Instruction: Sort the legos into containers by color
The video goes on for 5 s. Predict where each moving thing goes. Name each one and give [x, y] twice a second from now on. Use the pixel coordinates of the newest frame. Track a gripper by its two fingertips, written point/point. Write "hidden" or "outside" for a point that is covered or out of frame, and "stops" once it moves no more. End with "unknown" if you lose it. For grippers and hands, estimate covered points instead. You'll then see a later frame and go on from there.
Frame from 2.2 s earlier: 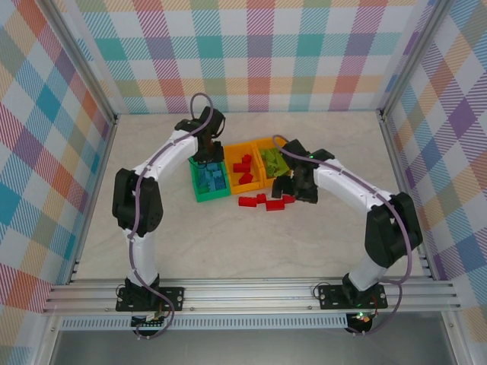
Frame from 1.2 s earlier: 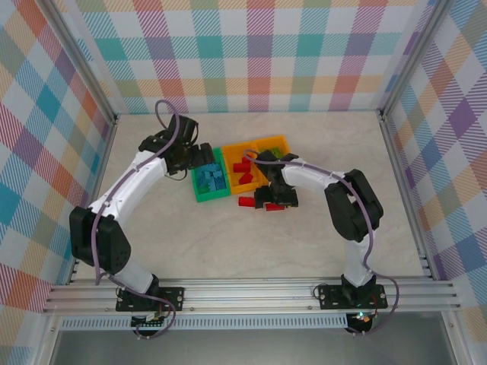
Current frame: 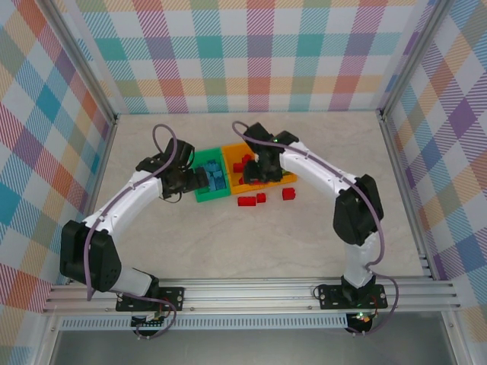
long red lego brick: [257, 180] [247, 166] [247, 174] stops
square red lego brick: [288, 194] [288, 194] [288, 194] [288, 194] [288, 194] [288, 196] [263, 166] [250, 166] stops
robot's left gripper: [176, 189]/[201, 182] [174, 201]/[199, 193] [178, 205]/[203, 197] [185, 207]/[210, 200] [184, 207]/[210, 201] [183, 207]/[209, 200] [185, 206]/[211, 200] [191, 209]/[216, 203] stops
robot's right gripper: [251, 181]/[267, 180] [236, 166]/[254, 166] [239, 171]/[262, 171] [283, 190]/[304, 189] [280, 193]/[300, 192] [284, 193]/[293, 192] [261, 160]/[270, 160] [241, 161]/[256, 163] [249, 179]/[269, 179] [260, 196]/[277, 196] [257, 197]/[274, 197]

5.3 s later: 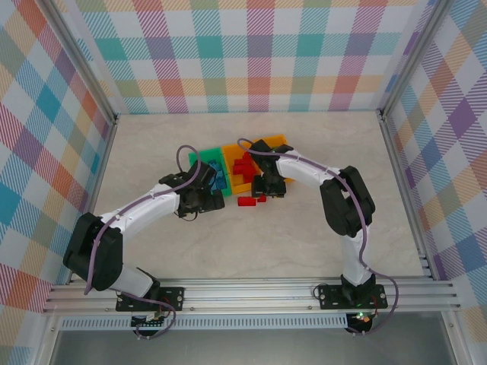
small red lego brick: [261, 198] [263, 199] [264, 200] [265, 200] [266, 199] [254, 180] [240, 163] [240, 164] hidden hidden hidden
robot's right gripper: [258, 197]/[272, 197] [261, 199]/[274, 199] [260, 198]/[275, 198] [258, 197]/[272, 197] [262, 198]/[269, 197] [249, 171]/[257, 172] [231, 167]/[252, 168] [241, 198]/[263, 198] [237, 203]/[258, 202] [240, 201]/[254, 200] [234, 174]/[248, 173]

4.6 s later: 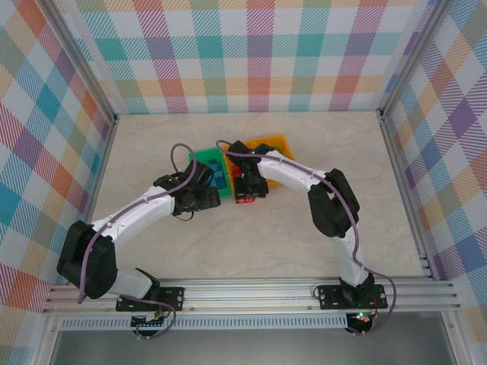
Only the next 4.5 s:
long red lego brick: [245, 199] [245, 198] [245, 198] [245, 198] [244, 193] [242, 180] [241, 168] stops
robot's left gripper: [185, 206]/[213, 200] [182, 208]/[210, 201] [182, 210]/[209, 203] [181, 209]/[209, 203] [181, 209]/[208, 203] [176, 208]/[204, 201] [165, 212]/[193, 203] [133, 211]/[162, 201] [132, 206]/[159, 198] [145, 186]/[171, 181]
robot's right gripper: [241, 198]/[254, 197] [237, 181]/[253, 179] [236, 205]/[259, 202] [234, 199]/[255, 196] [241, 201]/[255, 199] [237, 174]/[252, 173] [231, 160]/[255, 160] [303, 173]/[331, 174] [320, 177]/[346, 176] [322, 177]/[348, 177]

